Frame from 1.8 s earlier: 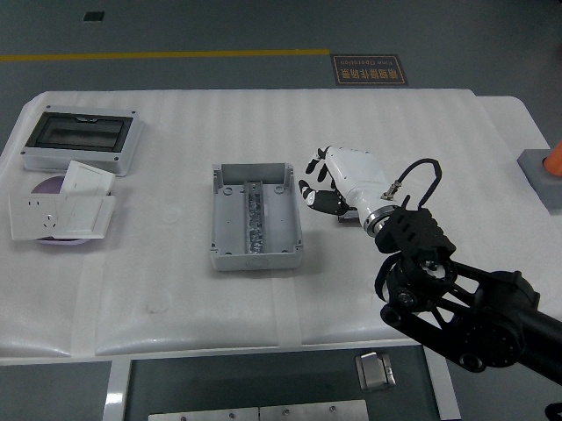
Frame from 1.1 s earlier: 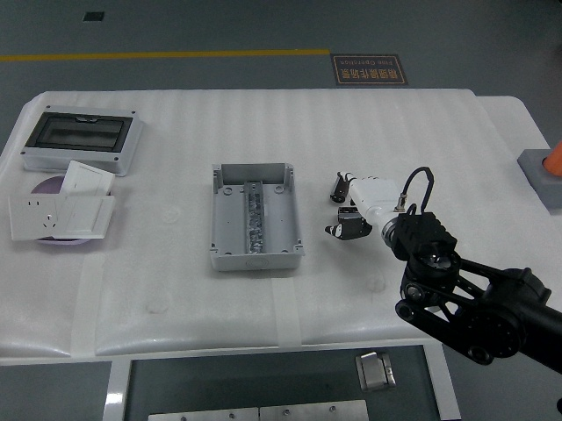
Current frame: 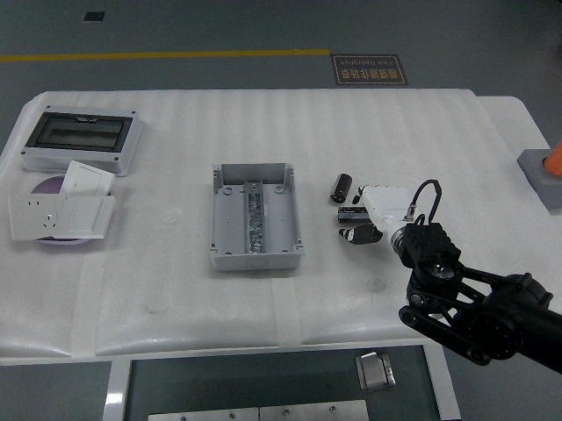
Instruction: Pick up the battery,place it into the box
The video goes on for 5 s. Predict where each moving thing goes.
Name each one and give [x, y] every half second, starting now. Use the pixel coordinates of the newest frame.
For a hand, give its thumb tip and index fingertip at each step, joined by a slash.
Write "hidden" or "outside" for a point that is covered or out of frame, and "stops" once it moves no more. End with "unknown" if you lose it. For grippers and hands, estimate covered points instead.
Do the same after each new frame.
large black cylindrical battery: [354, 215] [360, 217] [363, 218] [361, 221] [359, 223] [359, 222] [359, 218] [359, 219] [360, 219] [355, 212] [330, 197]
small black cylindrical battery: [341, 188] [341, 188] [341, 188] [346, 190] [354, 193] [355, 189] [351, 182] [355, 182] [357, 182] [357, 182] hidden
white five-fingered robot hand: [341, 232]/[355, 202] [348, 226]/[356, 207] [353, 223]/[356, 212] [350, 227]/[356, 214] [347, 230]/[356, 216] [342, 230]/[358, 203] [340, 230]/[360, 183] [345, 233]/[361, 195] [352, 231]/[363, 210] [352, 222]/[360, 203] [325, 208]/[333, 186]

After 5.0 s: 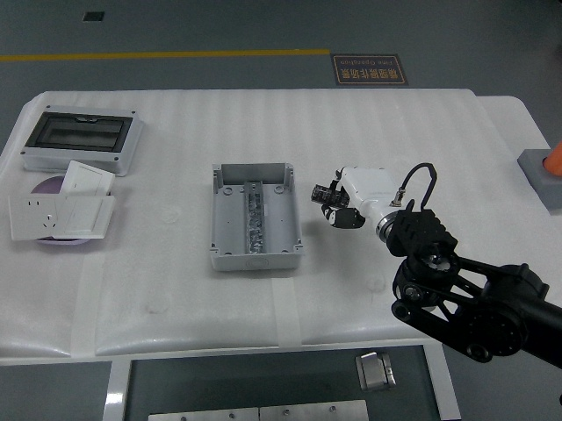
large black cylindrical battery: [330, 197] [274, 207] [236, 223] [233, 232] stops
small black cylindrical battery: hidden [357, 182] [357, 182] [357, 182] [357, 182] [357, 182] [357, 181] [356, 181] [342, 169] [302, 174] [266, 197]
white five-fingered robot hand: [325, 208]/[333, 186] [268, 219]/[276, 193] [241, 228]/[250, 177] [279, 200]/[290, 135] [326, 192]/[336, 134] [347, 203]/[355, 154] [357, 197]/[361, 162] [361, 193]/[360, 165] [348, 182]/[346, 153] [304, 188]/[307, 157] [261, 210]/[269, 172]

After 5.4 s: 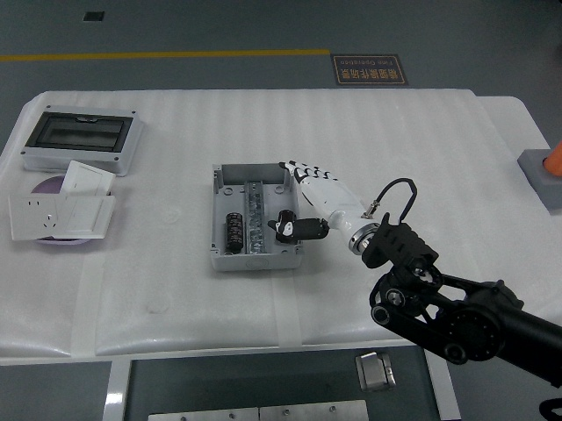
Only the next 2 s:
white five-fingered robot hand: [270, 224]/[281, 164] [349, 187]/[377, 133] [415, 136]/[459, 96] [461, 106]/[510, 75] [476, 94]/[519, 66]

